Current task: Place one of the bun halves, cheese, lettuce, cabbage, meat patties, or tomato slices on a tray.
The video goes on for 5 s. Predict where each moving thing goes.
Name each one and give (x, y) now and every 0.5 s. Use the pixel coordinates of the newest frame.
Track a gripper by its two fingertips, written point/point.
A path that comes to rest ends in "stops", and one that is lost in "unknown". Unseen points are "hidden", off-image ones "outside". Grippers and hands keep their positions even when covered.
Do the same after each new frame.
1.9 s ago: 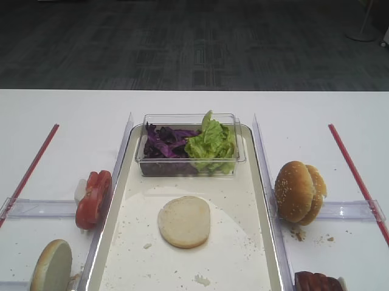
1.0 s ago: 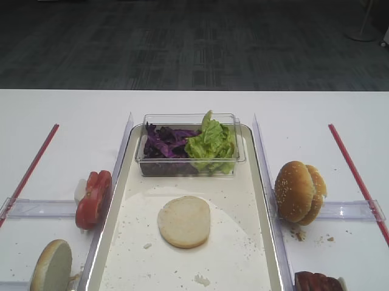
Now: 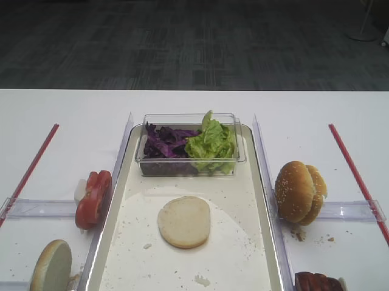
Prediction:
black robot gripper: outside outside (338, 139)/(384, 140) (323, 123)/(365, 125) (287, 117)/(326, 118) (226, 125)/(263, 123) (183, 131)/(221, 127) (181, 144)/(218, 140) (185, 149)/(216, 145) (189, 151)/(216, 148) (197, 151)/(210, 149)

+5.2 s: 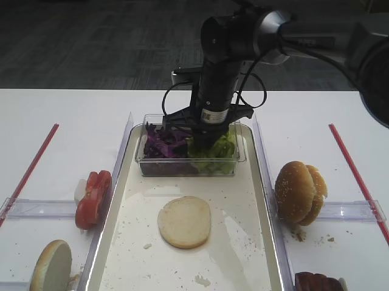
green lettuce leaf: (207, 142) (207, 142) (206, 126) (207, 116) (209, 131) (212, 155) (212, 178) (192, 206) (181, 222) (177, 221) (174, 219)
black robot gripper: (201, 150)/(205, 149) (201, 149)/(205, 148) (201, 129)/(205, 129) (202, 120)/(206, 120) (205, 134)/(209, 134) (209, 157)/(213, 157) (211, 181)/(215, 180) (191, 205)/(195, 203) (181, 220)/(185, 219) (176, 219)/(185, 216) (168, 220)/(199, 207)

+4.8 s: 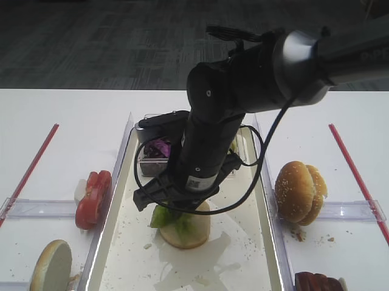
black robot gripper: (174, 218)/(187, 214) (163, 222)/(212, 199) (160, 204)/(214, 181) (162, 188)/(219, 166) (225, 149)/(279, 137) (311, 121)/(364, 115) (345, 130)/(388, 127) (354, 144)/(388, 142) outside outside outside

